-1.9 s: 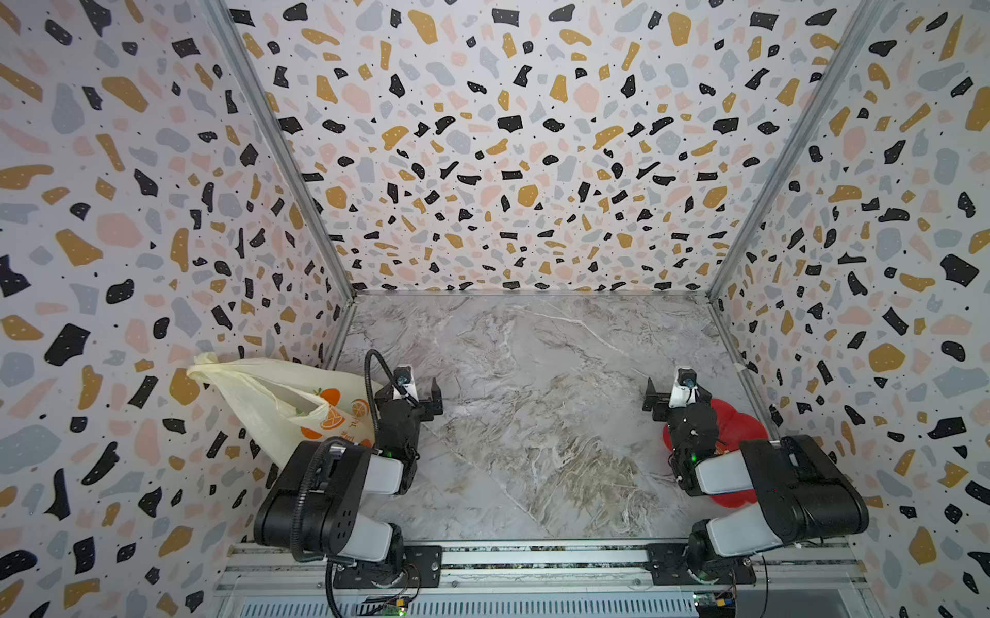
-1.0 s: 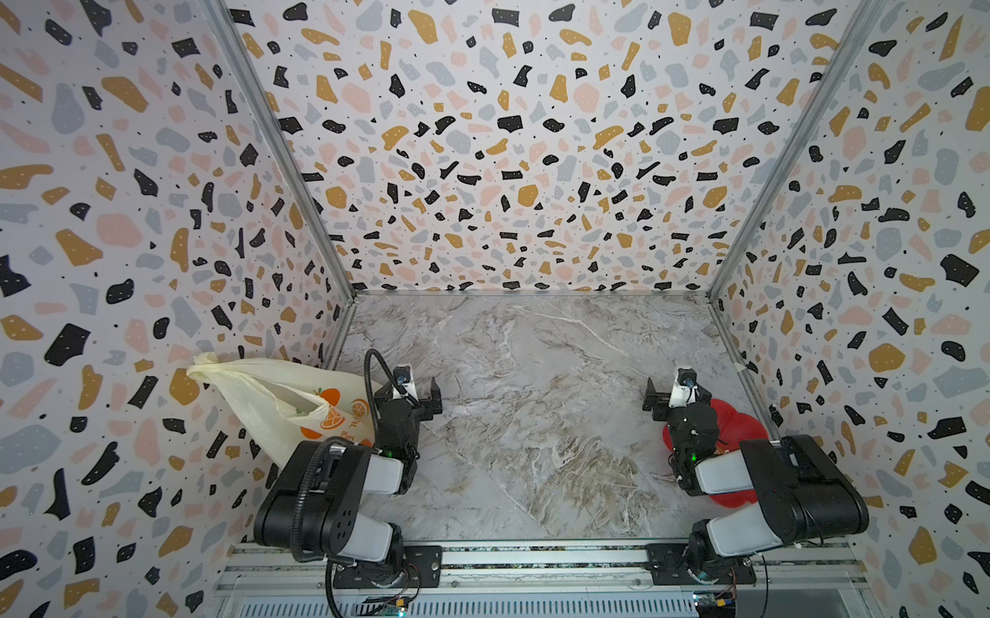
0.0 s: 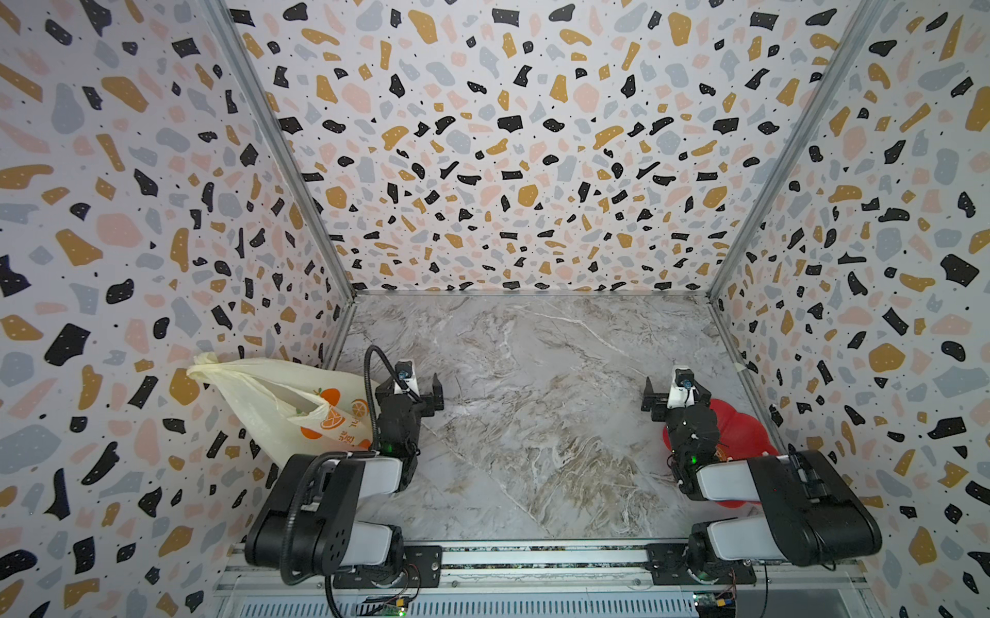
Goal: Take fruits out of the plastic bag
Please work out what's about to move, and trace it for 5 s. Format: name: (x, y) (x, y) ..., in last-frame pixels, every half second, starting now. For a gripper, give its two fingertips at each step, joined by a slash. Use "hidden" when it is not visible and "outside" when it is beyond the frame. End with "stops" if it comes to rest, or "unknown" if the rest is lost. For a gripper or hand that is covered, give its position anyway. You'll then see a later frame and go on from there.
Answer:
cream plastic bag of fruit with orange prints: (302, 423) (302, 423) (302, 423) (302, 423) (304, 424) (313, 421) (330, 411) (367, 374) (457, 358) (517, 358) (526, 360)
robot's left gripper: (396, 375)/(435, 374) (375, 340)/(417, 330) (373, 359)/(412, 343) (282, 334)/(336, 304) (203, 362)/(245, 314) (202, 379)/(231, 336) (246, 341)/(246, 341) (339, 274)/(339, 274) (455, 240)/(455, 240) (522, 269)/(522, 269) (501, 293)/(533, 292)
robot's right gripper: (648, 379)/(688, 379) (643, 348)/(687, 345) (660, 355)/(696, 355) (649, 370)/(683, 369) (643, 376)/(676, 374) (642, 377)/(676, 375) (642, 379)/(676, 378) (645, 382)/(679, 383) (647, 384)/(681, 386) (638, 386)/(671, 387) (605, 389)/(638, 382)

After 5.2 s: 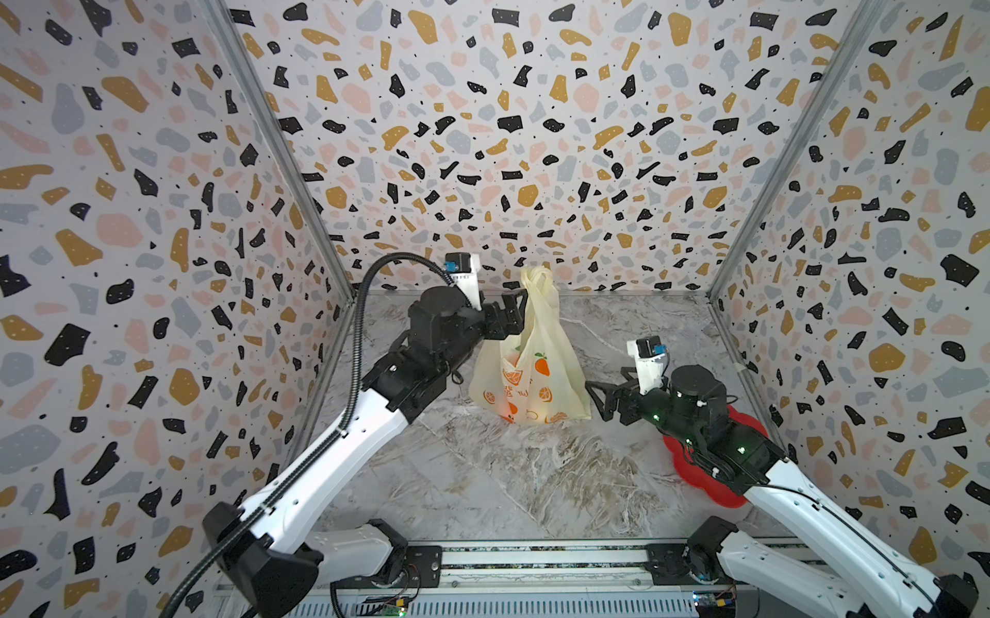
cream plastic bag of fruit with orange prints: (529, 362) (531, 362) (531, 360) (531, 362) (534, 365) (534, 380) (528, 399) stops
robot's left gripper: (485, 296)/(524, 296) (438, 337)/(479, 333) (436, 340)/(478, 336) (467, 328)/(507, 326) (502, 317)/(537, 318) (474, 348)/(483, 345) (464, 409)/(473, 404) (434, 411)/(464, 400) (464, 403)/(488, 401) (506, 410)/(535, 412) (475, 391)/(512, 386)
robot's right gripper: (585, 384)/(618, 372) (533, 337)/(569, 324) (532, 304)/(558, 298) (543, 304)/(545, 303) (564, 320)/(564, 320) (596, 351)/(597, 351) (599, 419)/(600, 419) (588, 411)/(588, 411) stops

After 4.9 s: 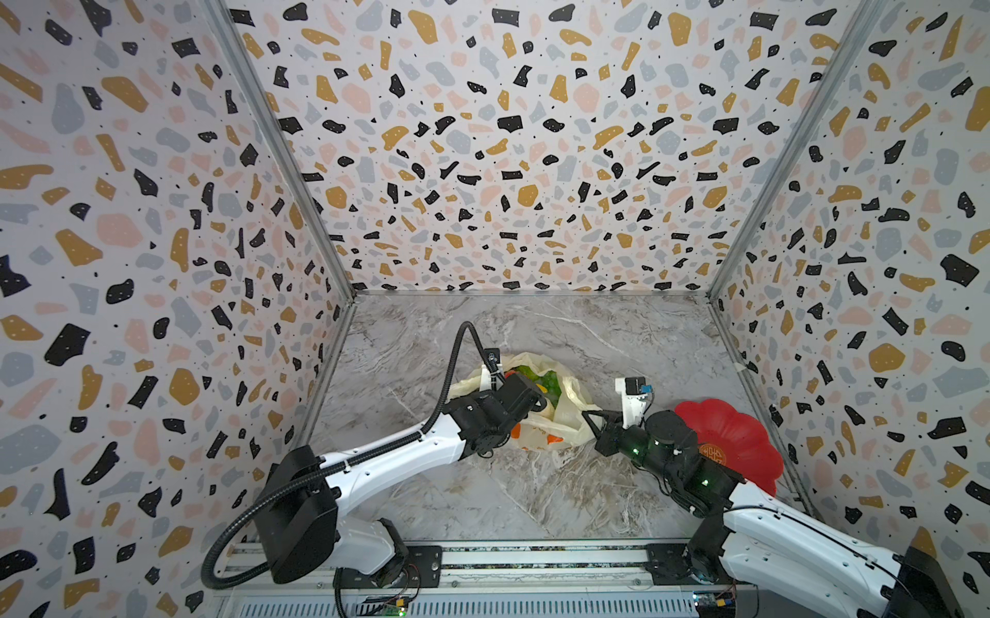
robot's left gripper: (477, 393)/(514, 389) (475, 390)/(506, 384) (484, 393)/(485, 392) (490, 401)/(490, 401) (501, 407)/(501, 407) (502, 403)/(502, 403) (499, 402)/(499, 402) (493, 413)/(493, 413) (486, 413)/(486, 413) (464, 400)/(465, 400) (465, 404)/(492, 406)
robot's right gripper: (584, 411)/(584, 411) (582, 422)/(582, 422) (604, 413)/(604, 413) (608, 409)/(613, 412) (595, 415)/(616, 410) (591, 427)/(614, 415) (562, 416)/(586, 407) (551, 401)/(580, 393) (569, 387)/(569, 387) (584, 358)/(584, 358) (568, 371)/(569, 371)

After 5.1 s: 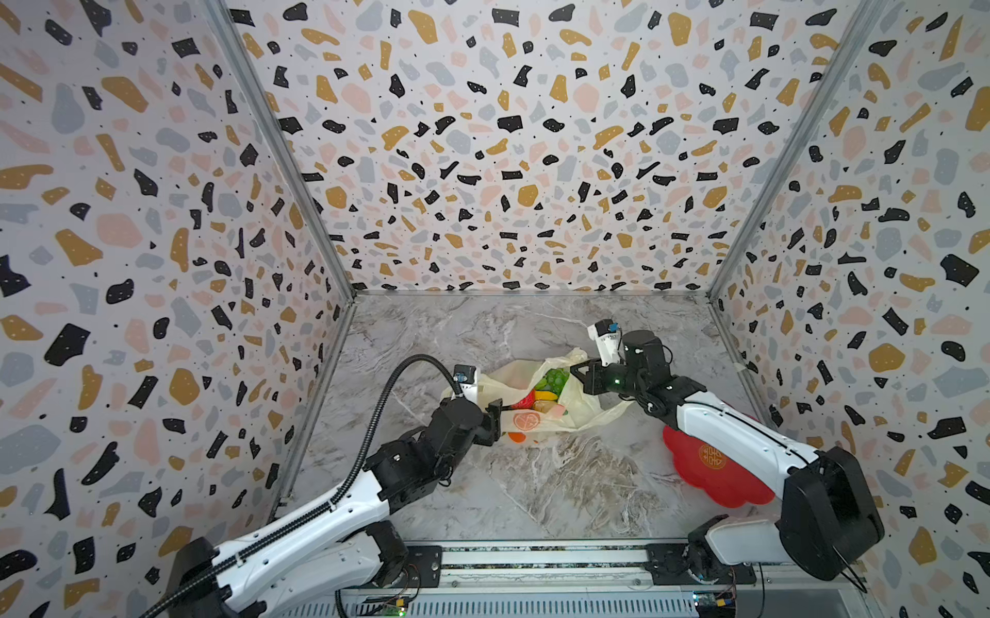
cream plastic bag of fruit with orange prints: (540, 397) (535, 397) (535, 397) (534, 397) (528, 399) (523, 400) (523, 398) (520, 396) (514, 392) (517, 396) (531, 406)
robot's left gripper: (473, 398)/(501, 401) (514, 394)/(546, 408) (501, 382)/(524, 389) (500, 371)/(501, 371) (469, 365)/(469, 365) (467, 370)/(467, 370) (463, 372)/(463, 372) (451, 356)/(451, 356) (427, 374)/(457, 359) (463, 404)/(480, 398) (453, 430)/(453, 430)
robot's right gripper: (570, 370)/(570, 370) (570, 368)/(570, 368) (569, 368)/(569, 368) (572, 370)/(572, 370) (562, 368)/(563, 367) (544, 388)/(570, 377) (563, 394)/(571, 392) (579, 403)/(579, 403) (560, 405)/(560, 405) (560, 403)/(560, 403) (591, 394)/(591, 394)

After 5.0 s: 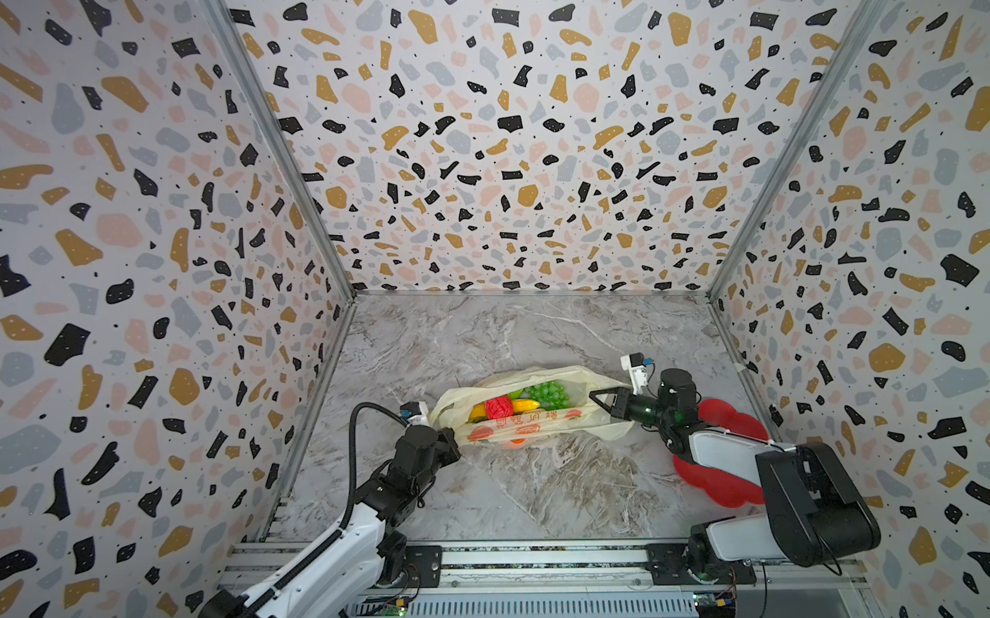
cream plastic bag of fruit with orange prints: (531, 406) (534, 404) (535, 403) (538, 403) (529, 399) (521, 395) (520, 392) (512, 388) (502, 380) (503, 388) (505, 396)
robot's left gripper: (453, 430)/(453, 430) (444, 406)/(471, 400) (458, 392)/(494, 395) (456, 389)/(464, 388) (441, 387)/(441, 387) (446, 389)/(446, 389) (447, 390)/(447, 390) (443, 391)/(443, 391) (426, 390)/(426, 390) (425, 387)/(425, 387) (433, 396)/(433, 396)
robot's right gripper: (591, 394)/(591, 394) (584, 392)/(584, 392) (583, 397)/(583, 397) (590, 393)/(590, 393) (591, 381)/(591, 381) (559, 384)/(570, 381) (551, 364)/(572, 356) (563, 356)/(567, 355) (554, 354)/(554, 354) (540, 368)/(540, 368) (546, 367)/(551, 368)

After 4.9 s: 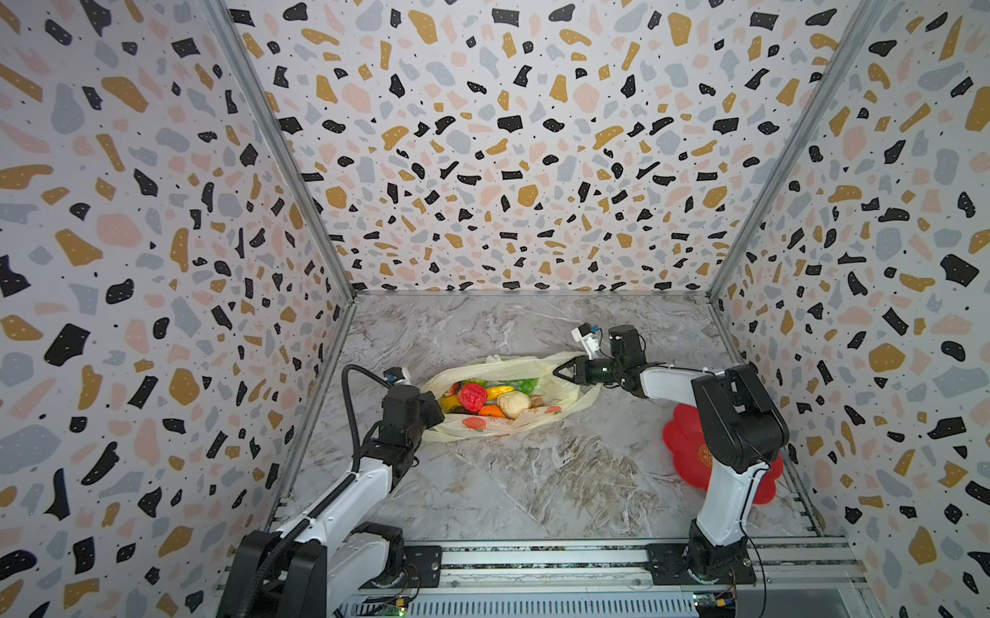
robot's left gripper: (429, 396)/(429, 396) (437, 392)/(437, 392) (443, 391)/(443, 391) (447, 391)/(447, 391) (447, 390)/(447, 390) (446, 389)/(446, 389) (445, 392)/(445, 392) (445, 394)/(445, 394) (444, 409)/(444, 409) stops
robot's right gripper: (552, 372)/(553, 373) (545, 359)/(558, 359) (549, 370)/(561, 367) (539, 375)/(552, 371) (537, 381)/(556, 372) (550, 382)/(564, 374) (581, 370)/(592, 368) (557, 378)/(583, 367) (526, 429)/(547, 410) (537, 439)/(555, 424) (534, 416)/(552, 400)

